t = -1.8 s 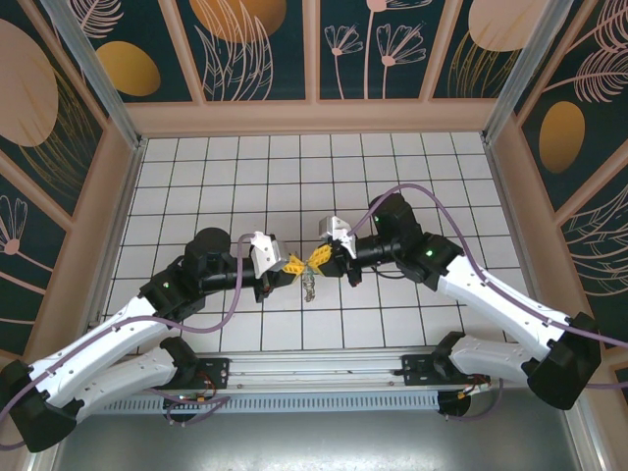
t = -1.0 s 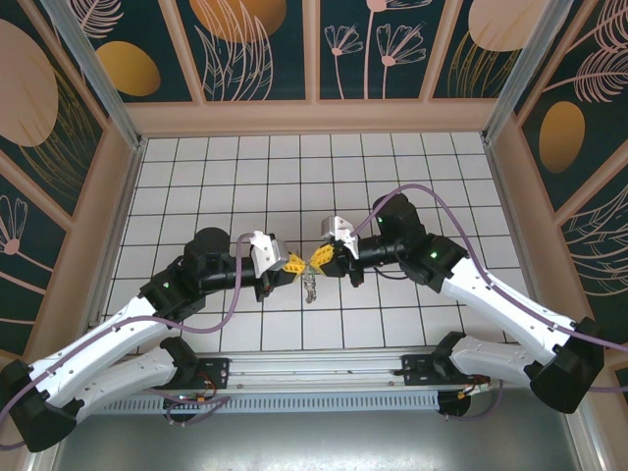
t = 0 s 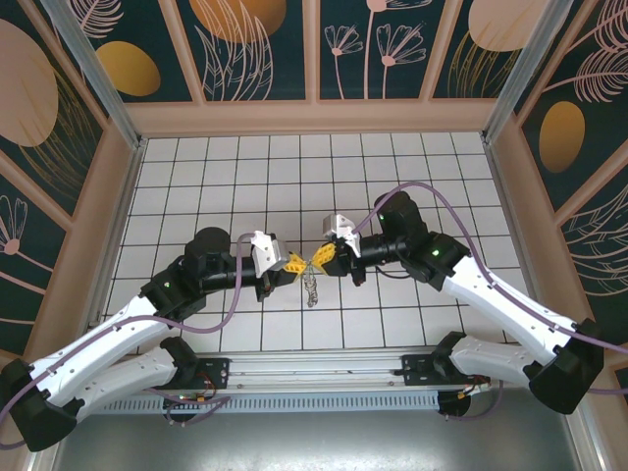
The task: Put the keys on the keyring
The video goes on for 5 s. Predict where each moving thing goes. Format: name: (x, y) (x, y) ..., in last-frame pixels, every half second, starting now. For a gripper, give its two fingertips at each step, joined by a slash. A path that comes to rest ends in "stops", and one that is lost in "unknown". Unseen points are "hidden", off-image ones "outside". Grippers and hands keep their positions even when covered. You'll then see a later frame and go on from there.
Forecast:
metal keyring holder with rings: (310, 285) (310, 287) (310, 290) (310, 290) (310, 290) (310, 291) (310, 293) (310, 294) (311, 297) (311, 299) (309, 302)
key with green tag: (311, 269) (311, 262) (308, 258) (313, 265) (315, 270) (315, 273) (315, 276) (315, 278) (314, 280) (315, 285) (313, 286)
robot's left gripper: (306, 266)/(306, 266) (306, 267)/(306, 267) (307, 272)/(307, 272) (306, 273)/(306, 273) (306, 273)/(306, 273) (306, 274)/(306, 274) (307, 276)/(307, 276) (307, 277)/(307, 277) (307, 279)/(307, 279) stops
robot's right gripper: (314, 263)/(314, 263) (314, 258)/(314, 258) (313, 254)/(313, 254) (318, 263)/(318, 263) (319, 266)/(319, 266) (319, 270)/(319, 270) (320, 273)/(320, 273) (320, 273)/(320, 273) (318, 277)/(318, 277) (316, 282)/(316, 282) (313, 284)/(313, 284)

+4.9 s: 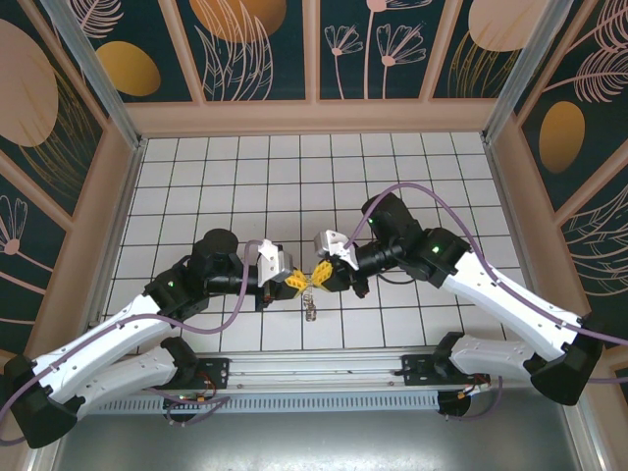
robot's right gripper: (314, 283)/(314, 283) (313, 285)/(313, 285) (314, 286)/(314, 286) (309, 291)/(309, 291) (311, 290)/(311, 290) (315, 288)/(315, 288) (319, 289)/(319, 289) (330, 279)/(330, 279) (323, 284)/(323, 284) stops

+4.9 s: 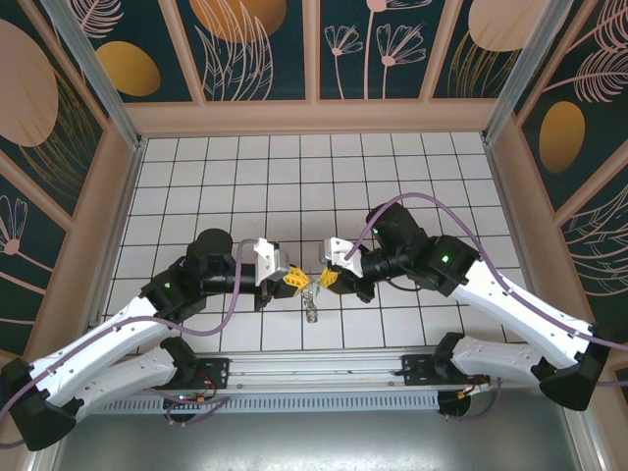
key with green tag: (318, 287) (317, 285) (316, 285) (317, 286) (319, 286) (320, 285) (320, 285) (320, 284) (320, 282) (320, 281) (318, 274)

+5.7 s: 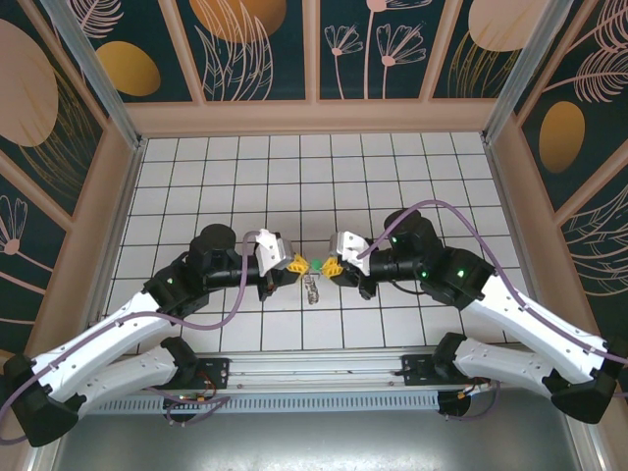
metal keyring holder with rings: (310, 285) (307, 280) (305, 276) (302, 272) (302, 270) (303, 268) (303, 268) (301, 268) (306, 276) (309, 282) (310, 288)
key with green tag: (316, 266) (312, 263) (309, 261) (305, 258) (304, 256) (304, 254) (304, 250) (303, 251) (307, 261) (310, 268) (311, 274)
robot's left gripper: (308, 266)/(308, 266) (300, 252)/(300, 252) (298, 250)/(298, 250) (298, 249)/(298, 249) (298, 249)/(298, 249) (298, 248)/(298, 248) (297, 248)/(297, 248) (297, 248)/(297, 248) (298, 252)/(298, 252) (306, 267)/(306, 267) (304, 267)/(304, 267)
robot's right gripper: (324, 272)/(324, 272) (321, 256)/(321, 256) (310, 253)/(310, 253) (307, 251)/(307, 251) (305, 249)/(305, 249) (306, 244)/(306, 244) (308, 244)/(308, 244) (307, 245)/(308, 245) (320, 247)/(325, 231) (322, 263)/(322, 241) (313, 272)/(312, 260)

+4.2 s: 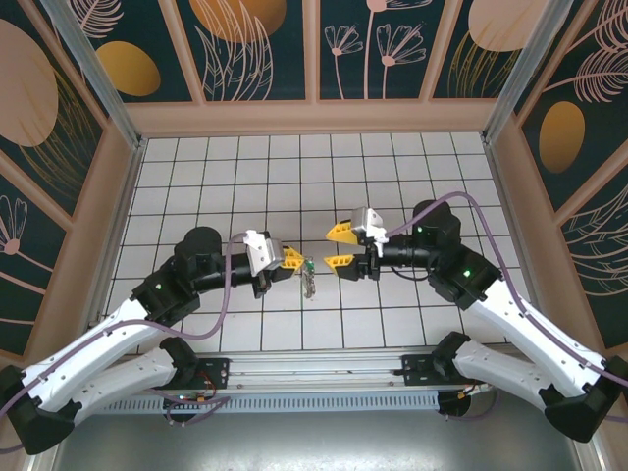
robot's right gripper: (325, 259)/(327, 238) (317, 267)/(317, 250) (313, 275)/(312, 260) (319, 270)/(319, 252) (311, 270)/(310, 262) (311, 276)/(309, 262) (310, 266)/(310, 266) (308, 254)/(308, 254) (310, 260)/(310, 260) (310, 262)/(310, 262) (311, 267)/(312, 258)

